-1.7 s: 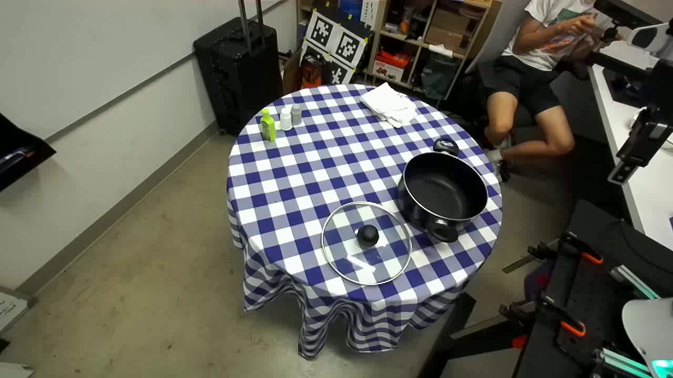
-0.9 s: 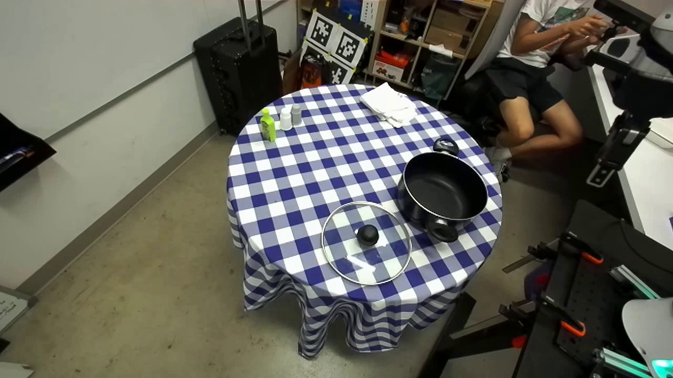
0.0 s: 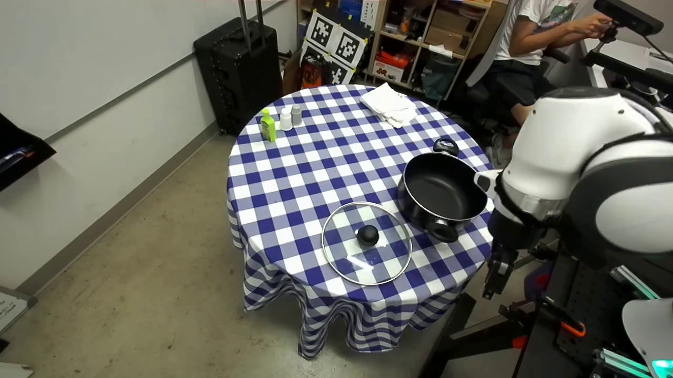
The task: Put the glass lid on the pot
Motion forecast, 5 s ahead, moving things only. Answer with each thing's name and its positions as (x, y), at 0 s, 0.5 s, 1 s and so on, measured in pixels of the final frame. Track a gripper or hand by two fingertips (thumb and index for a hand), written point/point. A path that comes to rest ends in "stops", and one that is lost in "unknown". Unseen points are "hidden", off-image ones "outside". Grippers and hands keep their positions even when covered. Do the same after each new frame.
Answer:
human hand: (607, 17)/(613, 23) (601, 16)/(609, 22) (596, 15)/(605, 21) (598, 16)/(608, 22) (603, 16)/(612, 22) (605, 15)/(612, 21) (602, 15)/(610, 22) (595, 16)/(604, 21) stops
gripper: (491, 263)/(485, 294) (451, 301)/(442, 342) (393, 270)/(379, 305) (362, 234)/(345, 261) (361, 217)/(345, 244) (374, 213)/(359, 238) (387, 222)/(371, 248) (384, 229)/(366, 253) (380, 226)/(362, 250) (377, 228)/(359, 252) (374, 226)/(356, 249)

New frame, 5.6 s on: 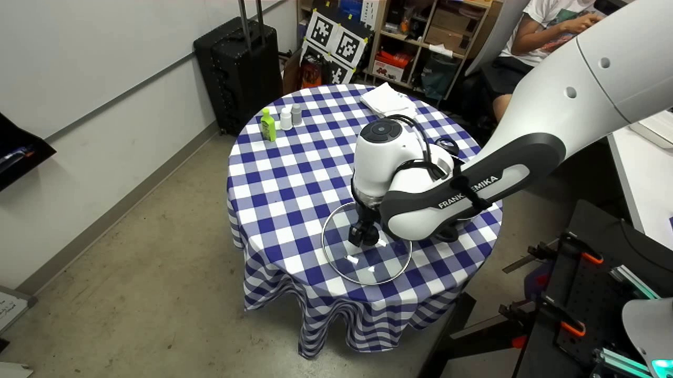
glass lid with black knob: (366, 243) (365, 246) (364, 250) (354, 244) (358, 215) (379, 180) (412, 170) (436, 175) (448, 179) stops
gripper: (375, 222)/(358, 244) (371, 227)/(361, 239) (369, 233)/(359, 246) (358, 233)/(347, 247) (365, 197)/(353, 210) (384, 160)/(372, 169) (420, 153)/(407, 161) (445, 160)/(432, 166) (461, 165)/(448, 170) stops

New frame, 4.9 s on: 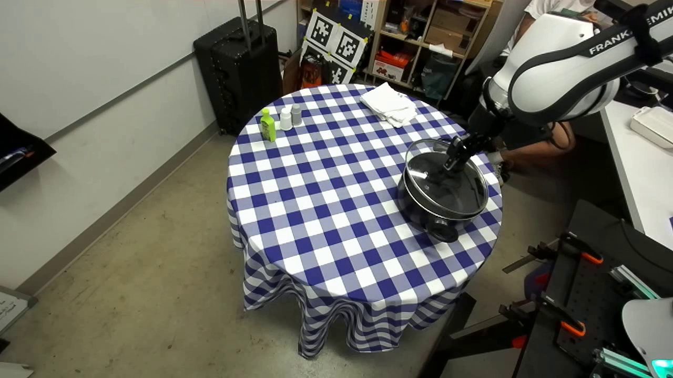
human hand: (589, 15)/(597, 22) (593, 16)/(602, 24) (604, 16)/(613, 23) (604, 15)/(613, 22) (602, 15)/(610, 23) (598, 14)/(607, 21) (600, 15)/(609, 22) (602, 16)/(612, 23) (607, 19)/(614, 25) (604, 15)/(612, 22) (602, 15)/(610, 23)

